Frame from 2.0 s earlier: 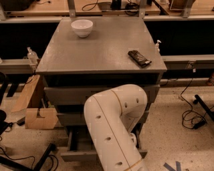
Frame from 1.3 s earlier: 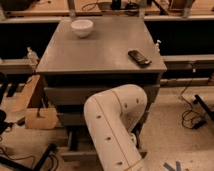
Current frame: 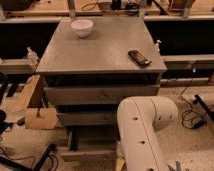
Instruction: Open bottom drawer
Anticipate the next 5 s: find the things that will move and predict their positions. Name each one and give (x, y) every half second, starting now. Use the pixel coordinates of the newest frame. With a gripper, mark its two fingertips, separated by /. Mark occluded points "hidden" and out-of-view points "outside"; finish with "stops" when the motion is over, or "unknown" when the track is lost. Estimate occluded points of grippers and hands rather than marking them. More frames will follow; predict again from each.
gray wooden drawer: (104, 142) (104, 142) (104, 142) (104, 143) (104, 146) (104, 148) stops
robot gripper: (118, 170)/(129, 170) (117, 169)/(129, 170) (117, 165)/(128, 166) (116, 162)/(127, 163) (116, 162)/(126, 163) (116, 166)/(126, 167) (116, 167)/(126, 168) (115, 169)/(126, 169) stops

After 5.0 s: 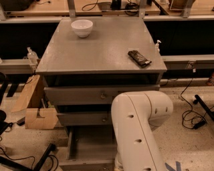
robot gripper: (115, 169)/(126, 170) (116, 170)/(125, 170) (119, 170)/(122, 170) (118, 170)/(122, 170) (118, 170)/(121, 170) (117, 170)/(120, 170) stops

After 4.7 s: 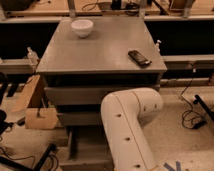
robot gripper: (116, 170)/(119, 170) (116, 170)/(119, 170) (116, 170)/(119, 170) (116, 170)/(119, 170) (116, 170)/(119, 170) (117, 169)/(120, 169) (120, 162)/(124, 163) (123, 158)/(126, 159) (125, 154)/(129, 154) (127, 150)/(130, 151) (126, 150)/(130, 151)

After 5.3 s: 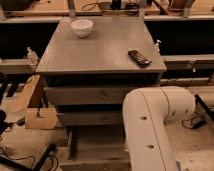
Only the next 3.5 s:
robot gripper: (126, 149)/(129, 150) (121, 148)/(124, 149) (119, 147)/(122, 148) (120, 150)/(123, 152) (120, 156)/(123, 158) stops

